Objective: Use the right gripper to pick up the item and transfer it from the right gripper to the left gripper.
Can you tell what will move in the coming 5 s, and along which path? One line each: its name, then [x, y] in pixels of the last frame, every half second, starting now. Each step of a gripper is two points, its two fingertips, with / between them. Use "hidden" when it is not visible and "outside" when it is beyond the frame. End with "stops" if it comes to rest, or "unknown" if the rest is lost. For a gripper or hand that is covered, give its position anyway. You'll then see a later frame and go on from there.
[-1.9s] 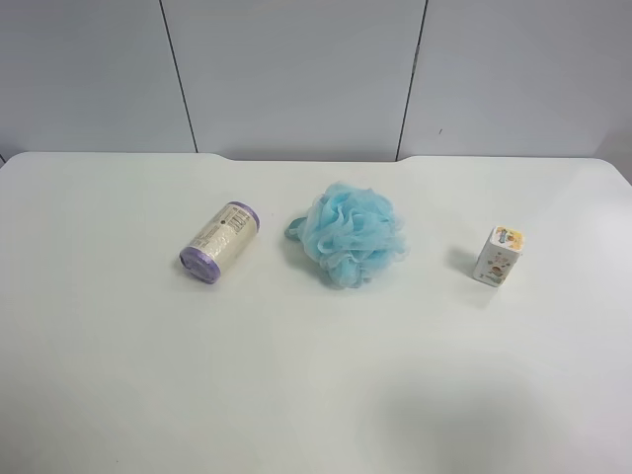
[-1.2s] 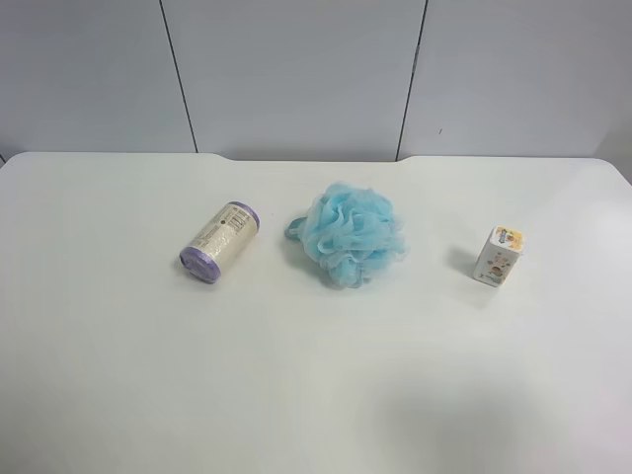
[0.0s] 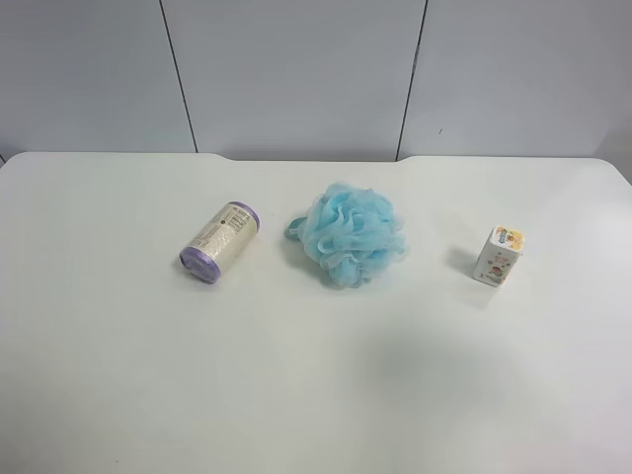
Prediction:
small white drink carton: [499, 256] [499, 256] [499, 256] [499, 256] [499, 256] [499, 256] [499, 256] [501, 250] [514, 222] [526, 195] [484, 184]
right gripper: outside [605, 199]/[630, 227] [556, 194]/[630, 215] [518, 199]/[617, 218] [493, 217]/[584, 240] [476, 233]/[557, 257] [469, 245]/[539, 268] [483, 246]/[528, 260] [495, 219]/[539, 231] [506, 192]/[549, 203] [466, 182]/[507, 189]

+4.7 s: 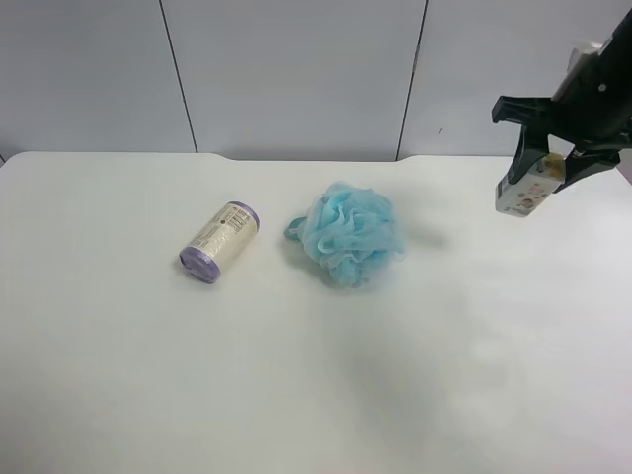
small white drink carton: [530, 185] [457, 183] [384, 182] [317, 189] [261, 204] [225, 207] [213, 201] [212, 192] [213, 191] [197, 178] [197, 176]
left gripper: outside outside outside outside outside [33, 380]/[15, 279] [133, 319]/[87, 221] [193, 277]/[145, 178] [222, 261]/[178, 164] [226, 234]/[185, 151] [215, 214]/[194, 168]
right gripper: [511, 183]/[553, 193] [441, 182]/[481, 188] [372, 180]/[410, 183] [306, 190]/[344, 189] [249, 209]/[289, 206] [211, 209]/[254, 209] [198, 202]/[242, 205] [196, 191]/[242, 196] [196, 189]/[243, 196] [177, 169]/[230, 189] [178, 168]/[230, 188]

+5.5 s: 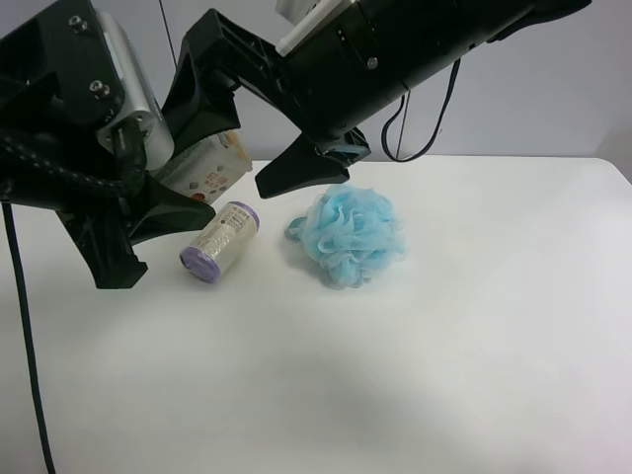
small white drink carton: [196, 167] [196, 167] [196, 166] [196, 166] [196, 171] [195, 178] [195, 185] [194, 186] [185, 185] [125, 194] [75, 232]
left gripper: [214, 212]/[193, 166] [214, 212]/[193, 166] [214, 214]/[192, 167] [213, 215]/[192, 168] [212, 220]/[190, 173] [210, 227]/[189, 180] [208, 233]/[187, 186] [208, 235]/[187, 187] [200, 232]/[178, 188] [144, 232]/[119, 206] [97, 257]/[68, 244]
right gripper: [158, 154]/[259, 191] [156, 173]/[264, 204] [217, 202]/[328, 208] [277, 230]/[392, 212] outside outside outside outside outside outside outside

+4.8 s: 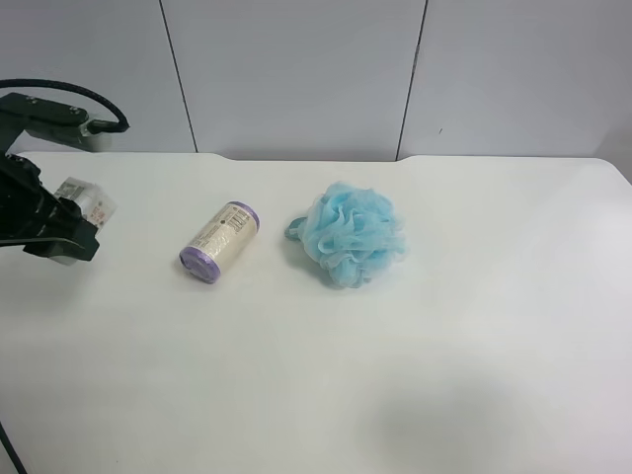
small white drink carton: [78, 220] [71, 249] [94, 268] [101, 260] [106, 269] stops
left gripper: [96, 248]/[69, 233] [100, 270]/[66, 260] [117, 286]/[83, 276] [122, 275]/[84, 265] [132, 271]/[65, 264] [111, 264]/[26, 258] outside outside outside outside outside

